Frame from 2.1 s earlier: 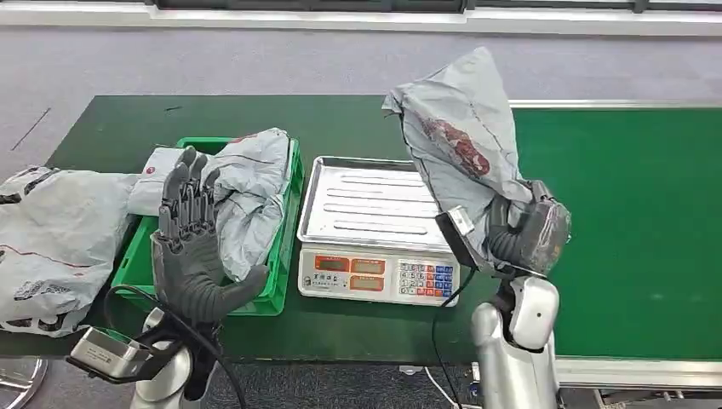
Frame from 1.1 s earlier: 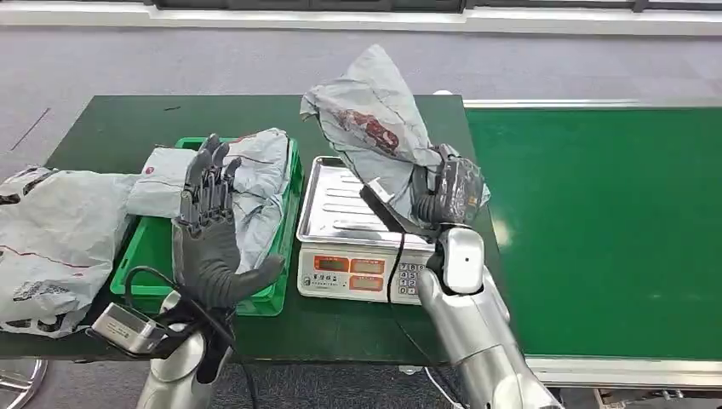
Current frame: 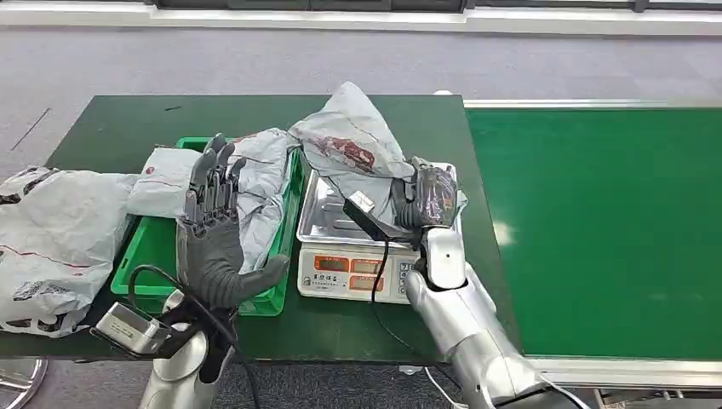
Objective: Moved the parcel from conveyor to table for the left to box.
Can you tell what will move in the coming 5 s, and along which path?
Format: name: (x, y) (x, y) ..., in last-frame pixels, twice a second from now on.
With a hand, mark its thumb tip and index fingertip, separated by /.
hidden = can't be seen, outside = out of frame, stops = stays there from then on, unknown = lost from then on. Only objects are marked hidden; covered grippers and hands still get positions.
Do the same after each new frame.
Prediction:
gray plastic parcel with red print: (367, 163) (371, 195) stops
left robot hand: (282, 260)/(209, 154) (280, 260)/(205, 154) (282, 258)/(208, 150) (284, 255)/(210, 148) (289, 252)/(218, 145) (326, 236)/(272, 142) (372, 218)/(336, 139) (403, 228)/(384, 158) (409, 247)/(396, 182) (408, 250)/(395, 197) (405, 245)/(390, 208)
right robot hand: (398, 182)/(413, 160) (389, 197)/(410, 146) (380, 194)/(419, 134) (379, 191)/(421, 130) (389, 175)/(438, 104) (431, 166)/(540, 86) (481, 161)/(663, 73) (500, 157)/(710, 67) (498, 155)/(704, 66) stops

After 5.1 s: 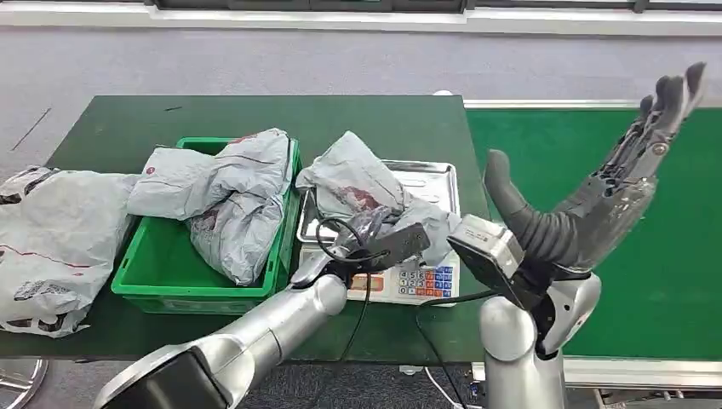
gray plastic parcel with red print: (370, 199) (357, 196) (349, 172) (331, 132) (261, 121) (190, 145) (179, 169) (179, 186) (182, 194) (185, 201) (186, 203)
left robot hand: (405, 244)/(389, 210) (393, 228)/(380, 202) (393, 202)/(382, 177) (385, 163)/(374, 134) (314, 128)/(296, 98) (227, 134)/(204, 111) (207, 153)/(183, 126) (208, 171)/(167, 124) (221, 174)/(164, 111) (260, 179)/(195, 119) (273, 185)/(201, 122)
right robot hand: (496, 154)/(699, 66) (495, 154)/(694, 67) (498, 153)/(697, 69) (504, 151)/(709, 70) (507, 151)/(713, 71) (511, 154)/(719, 73) (511, 154)/(719, 74) (511, 154)/(719, 75) (511, 154)/(719, 75) (514, 157)/(720, 80) (525, 165)/(718, 99)

